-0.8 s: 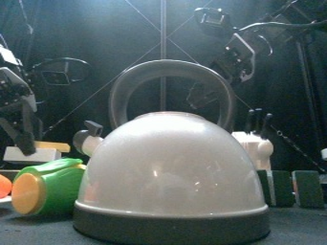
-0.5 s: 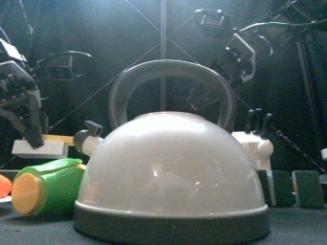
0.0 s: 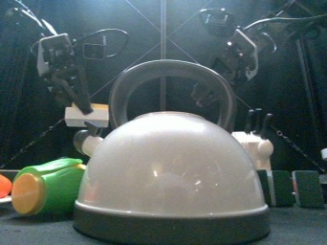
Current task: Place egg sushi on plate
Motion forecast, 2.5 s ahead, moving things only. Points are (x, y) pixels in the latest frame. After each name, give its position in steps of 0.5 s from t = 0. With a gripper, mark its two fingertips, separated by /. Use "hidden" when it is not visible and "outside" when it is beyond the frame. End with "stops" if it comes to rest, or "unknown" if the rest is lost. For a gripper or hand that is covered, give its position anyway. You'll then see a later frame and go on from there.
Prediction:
left gripper: (88, 113)/(84, 111) (122, 122)/(110, 122) (155, 131)/(137, 133) (158, 143)/(139, 145) (159, 153)/(140, 155) (159, 158)/(140, 160)
right gripper: (199, 105)/(193, 97) (220, 102)/(215, 88) (241, 98)/(238, 80) (240, 94)/(239, 77) stops

